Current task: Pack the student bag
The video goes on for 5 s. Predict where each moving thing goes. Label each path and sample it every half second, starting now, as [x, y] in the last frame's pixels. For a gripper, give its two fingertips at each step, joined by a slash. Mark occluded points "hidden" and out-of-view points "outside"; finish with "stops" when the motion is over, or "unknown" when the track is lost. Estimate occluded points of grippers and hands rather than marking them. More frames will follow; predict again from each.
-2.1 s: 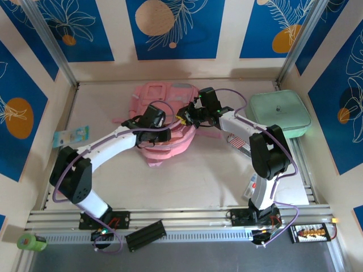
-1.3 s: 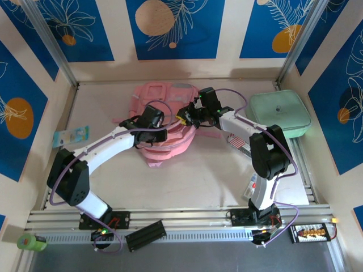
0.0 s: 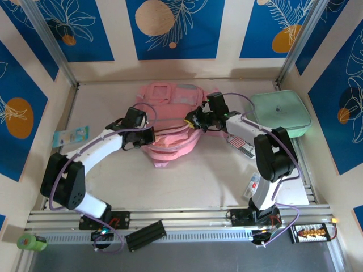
pink backpack: [171, 120] [176, 121] [179, 121] [180, 121] [184, 122] [184, 122] [178, 119] [172, 116] stops
flag-print glasses case: [243, 146] [243, 146] [243, 146] [243, 146] [243, 146] [243, 146] [243, 146] [243, 146] [243, 146] [240, 146] [235, 146]
robot's left gripper: [152, 139]/[153, 139] [160, 136]/[161, 136] [174, 141]/[174, 141] [168, 141]/[168, 141] [156, 132]/[156, 132] [152, 120]/[152, 120] [124, 120]/[141, 123] [116, 117]/[136, 117] [120, 118]/[139, 118] [122, 118]/[142, 118] [124, 118]/[143, 118]
robot's right gripper: [186, 120]/[187, 122] [190, 117]/[194, 123] [184, 124]/[187, 131] [188, 125]/[189, 126] [193, 115]/[193, 117] [194, 113]/[195, 114] [179, 111]/[182, 114] [216, 119]/[230, 127] [238, 136]/[257, 144] [232, 139]/[250, 148] [224, 141]/[242, 149]

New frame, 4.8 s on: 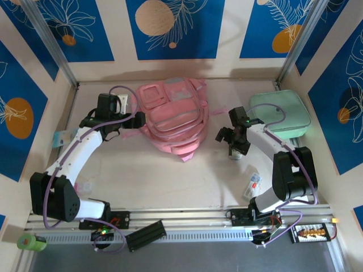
pink backpack: [172, 116] [172, 116] [172, 116] [172, 116] [172, 116] [172, 115] [173, 114] [179, 120] [182, 121] stops
flag-print glasses case: [235, 146] [235, 146] [235, 145] [234, 139] [232, 132] [231, 131] [227, 127] [208, 123] [190, 112] hidden hidden
robot's left gripper: [123, 118]/[142, 118] [125, 117]/[144, 117] [132, 113]/[150, 114] [163, 115]/[177, 125] [174, 119]/[178, 127] [174, 121]/[177, 128] [176, 116]/[176, 116] [183, 98]/[183, 98] [185, 90]/[186, 90] stops
robot's right gripper: [222, 141]/[239, 150] [225, 142]/[243, 149] [229, 147]/[240, 152] [229, 140]/[239, 145] [226, 134]/[235, 140] [225, 134]/[234, 140] [221, 130]/[231, 136] [200, 126]/[208, 131] [181, 111]/[190, 118] [186, 113]/[191, 117] [180, 110]/[182, 112]

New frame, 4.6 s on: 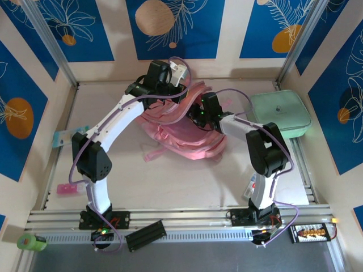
pink backpack: [183, 121] [183, 121] [184, 121] [184, 121] [184, 121] [184, 121] [182, 120] [180, 116] [182, 117] [187, 116] [190, 115]
robot's left gripper: [187, 91]/[187, 91] [187, 91]/[187, 92] [193, 101]/[196, 102] [155, 120]/[164, 117] [149, 126]/[158, 121] [154, 124]/[160, 117] [156, 120]/[156, 120] [154, 119]/[154, 119] [160, 117]/[160, 117] [164, 118]/[164, 118] [166, 116]/[166, 116]
robot's right gripper: [185, 113]/[189, 116] [180, 110]/[182, 112] [212, 123]/[217, 128] [217, 120]/[230, 131] [205, 125]/[218, 135] [202, 129]/[215, 138] [201, 122]/[209, 127] [201, 110]/[213, 116] [174, 125]/[185, 128] [168, 128]/[175, 129] [174, 123]/[179, 124]

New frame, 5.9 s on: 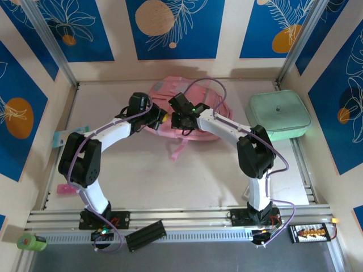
pink backpack: [189, 110] [188, 110] [188, 110] [187, 110] [173, 110] [164, 110] [163, 110] [164, 110] [171, 112] [178, 119] [177, 119]
robot's left gripper: [167, 116]/[167, 115] [165, 116]/[166, 116] [164, 116]/[165, 116] [164, 118]/[164, 117] [141, 120]/[146, 112] [136, 127]/[141, 119] [142, 124]/[144, 119] [146, 121]/[146, 121] [150, 119]/[150, 119] [137, 112]/[141, 108] [136, 125]/[141, 118]
robot's right gripper: [180, 123]/[181, 123] [200, 132]/[201, 132] [199, 132]/[200, 132] [211, 131]/[212, 131] [184, 134]/[184, 134] [153, 130]/[153, 130] [151, 131]/[151, 131] [168, 132]/[168, 132] [182, 132]/[182, 132] [159, 140]/[160, 140] [152, 135]/[152, 135]

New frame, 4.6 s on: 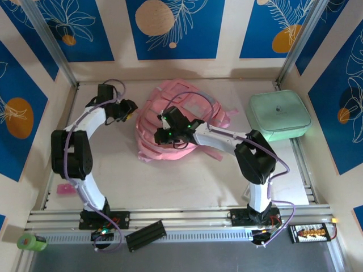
pink backpack: [179, 120] [176, 119] [176, 119] [175, 118] [173, 117] [168, 117] [167, 117] [174, 117] [181, 117] stops
robot's left gripper: [132, 114]/[137, 109] [138, 125]/[143, 119] [144, 122]/[145, 122] [143, 119]/[143, 118] [139, 118]/[139, 118] [137, 119]/[138, 119] [138, 119]/[139, 119] [147, 123]/[147, 123] [156, 126]/[156, 126] stops
robot's right gripper: [157, 139]/[157, 139] [152, 135]/[152, 135] [153, 135]/[153, 135] [169, 136]/[170, 136] [182, 140]/[182, 140] [193, 131]/[193, 131] [201, 124]/[201, 124] [203, 118]/[216, 120] [193, 117]/[206, 121] [189, 112]/[202, 117] [188, 125]/[200, 126]

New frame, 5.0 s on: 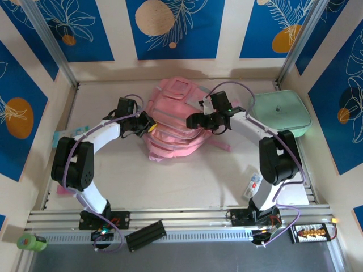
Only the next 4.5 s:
robot's left gripper: [156, 126]/[156, 125] [156, 126]/[156, 125] [155, 126]/[156, 125] [156, 125]/[156, 124] [156, 122]/[156, 121] [153, 125]/[157, 120] [160, 127]/[171, 124] [179, 136]/[187, 137] [181, 137]/[188, 138] [182, 137]/[189, 138]
robot's right gripper: [187, 125]/[200, 126] [192, 133]/[200, 131] [195, 132]/[202, 127] [198, 130]/[198, 129] [192, 137]/[192, 137] [192, 137]/[199, 134] [199, 126]/[207, 132] [197, 128]/[201, 133] [199, 124]/[203, 129] [195, 124]/[198, 128]

